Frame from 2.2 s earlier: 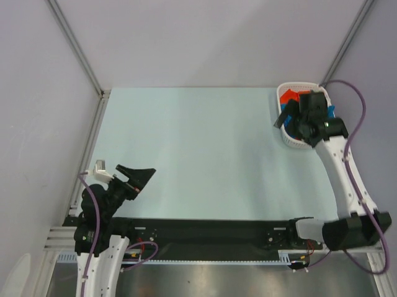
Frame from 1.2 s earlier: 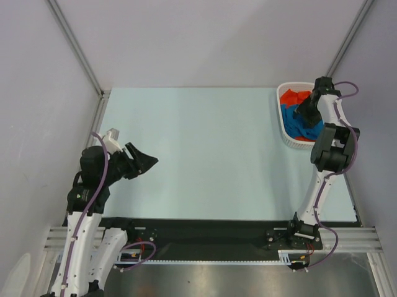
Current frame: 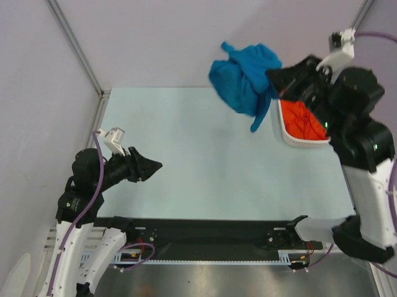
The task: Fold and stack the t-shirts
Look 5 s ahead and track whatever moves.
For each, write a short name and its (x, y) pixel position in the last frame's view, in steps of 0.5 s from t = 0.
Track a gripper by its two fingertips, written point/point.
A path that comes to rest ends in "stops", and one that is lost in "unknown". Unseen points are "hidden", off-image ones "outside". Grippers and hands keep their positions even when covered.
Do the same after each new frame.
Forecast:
blue t-shirt: (246, 80) (203, 181) (194, 202) (194, 202) (194, 201) (194, 200) (198, 191) (204, 174) (220, 149) (242, 141) (227, 141)
robot's left gripper: (153, 162)/(162, 163) (149, 166)/(159, 168) (164, 178)/(173, 178) (166, 173)/(176, 173) (161, 169)/(172, 168) (187, 182)/(201, 183) (196, 180)/(202, 180) (194, 160)/(194, 160) (180, 120)/(180, 120) (199, 107)/(199, 107) (176, 109)/(176, 109)
robot's right gripper: (265, 70)/(266, 70) (192, 172)/(212, 169) (216, 183)/(228, 183) (206, 194)/(214, 194) (179, 171)/(191, 170) (226, 184)/(237, 184) (217, 188)/(229, 189) (221, 168)/(221, 168) (284, 99)/(284, 99) (318, 78)/(318, 78) (273, 72)/(273, 72)

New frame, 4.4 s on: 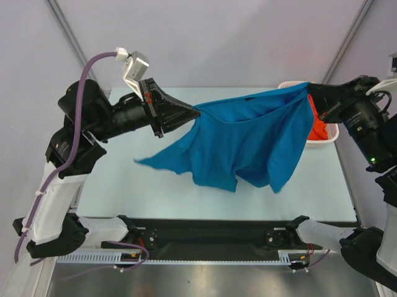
blue t-shirt: (244, 141) (229, 141) (203, 164) (191, 171) (188, 166) (184, 162) (183, 160) (183, 160) (185, 161) (190, 164) (194, 166)
robot's left gripper: (198, 109)/(198, 109) (183, 106)/(183, 106) (142, 134)/(142, 134) (129, 161)/(147, 154) (154, 183)/(171, 179) (152, 177)/(167, 175) (154, 175)/(165, 173) (158, 179)/(169, 176) (157, 181)/(168, 179) (155, 181)/(167, 179) (158, 184)/(167, 182)
robot's right gripper: (314, 82)/(314, 82) (286, 70)/(286, 70) (206, 91)/(207, 91) (218, 147)/(233, 146) (220, 195)/(237, 194) (218, 158)/(218, 158) (215, 143)/(228, 143) (210, 162)/(221, 162) (225, 157)/(225, 157) (215, 159)/(225, 159) (232, 196)/(237, 196)

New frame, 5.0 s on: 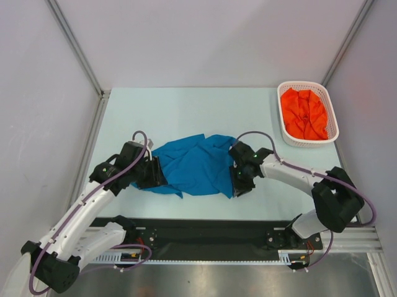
blue t-shirt: (194, 166) (194, 166) (194, 166) (196, 166) (196, 166) (196, 166) (195, 163) (185, 138) (139, 133) (171, 173) (194, 163)
robot's left gripper: (157, 184)/(167, 182) (158, 186)/(167, 185) (162, 193)/(177, 193) (172, 201)/(188, 198) (175, 199)/(189, 196) (180, 194)/(187, 192) (179, 179)/(179, 179) (113, 113)/(113, 113) outside (88, 69)/(88, 69) (154, 84)/(154, 84)
robot's right gripper: (233, 195)/(237, 195) (225, 196)/(232, 194) (234, 192)/(234, 192) (245, 192)/(245, 192) (244, 194)/(244, 194) (244, 193)/(244, 193) (249, 184)/(249, 184) (266, 119)/(266, 119) (284, 98)/(284, 98) (273, 114)/(273, 114) (249, 113)/(249, 113)

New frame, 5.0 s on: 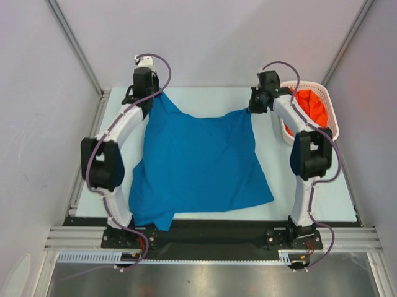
blue t-shirt: (195, 162) (193, 137) (182, 112) (158, 75) (162, 126) (189, 155) (200, 150) (202, 145) (202, 146) (202, 152) (202, 155)
robot's left gripper: (155, 86)/(155, 86) (155, 60)/(155, 60) (145, 50)/(145, 50) (33, 5)/(33, 5) outside (134, 84)/(134, 84) (152, 82)/(152, 82) (159, 92)/(159, 92) (156, 91)/(156, 91) (157, 112)/(157, 112) (155, 123)/(155, 123)
robot's right gripper: (248, 112)/(248, 112) (252, 91)/(252, 91) (255, 86)/(255, 86) (284, 40)/(284, 40) (296, 64)/(296, 64) (258, 109)/(258, 109) (259, 96)/(259, 96) (259, 92)/(259, 92) (259, 103)/(259, 103) (264, 107)/(264, 107) (265, 119)/(265, 119)

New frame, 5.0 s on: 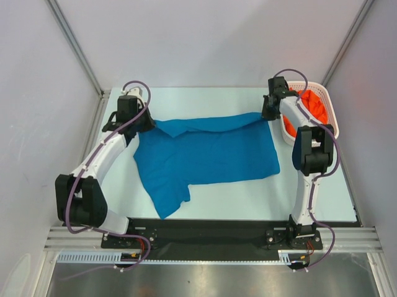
robot's left gripper: (155, 123)/(155, 123) (155, 134)/(155, 134) (136, 135)/(147, 129) (139, 127)/(148, 119) (141, 133)/(148, 124) (138, 128)/(142, 119) (139, 127)/(143, 118) (132, 117)/(138, 112) (135, 124)/(140, 122) (139, 127)/(143, 126) (143, 127)/(143, 127)
robot's right gripper: (266, 120)/(266, 120) (267, 129)/(267, 129) (258, 113)/(273, 115) (262, 108)/(270, 110) (257, 111)/(266, 113) (256, 112)/(265, 113) (257, 111)/(266, 113) (257, 111)/(266, 113) (258, 110)/(267, 112) (258, 110)/(268, 112) (264, 113)/(270, 115)

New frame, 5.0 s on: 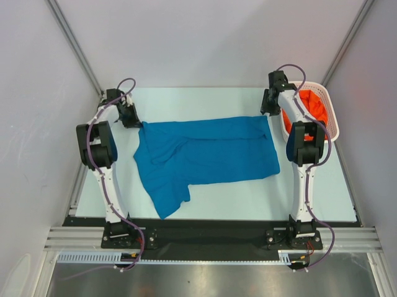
robot's left gripper: (143, 127)/(143, 127) (142, 127)/(142, 127) (138, 127)/(138, 127) (127, 130)/(136, 125) (158, 118)/(160, 117) (155, 135)/(157, 134) (153, 135)/(157, 134) (150, 136)/(155, 133) (154, 148)/(159, 145) (161, 153)/(172, 151) (167, 150)/(170, 149)
robot's right gripper: (264, 114)/(270, 115) (262, 119)/(267, 120) (265, 115)/(265, 115) (257, 112)/(267, 114) (260, 111)/(270, 113) (266, 127)/(267, 127) (270, 128)/(272, 128) (256, 123)/(264, 123) (189, 139)/(190, 139) (183, 146)/(187, 147) (179, 145)/(181, 145)

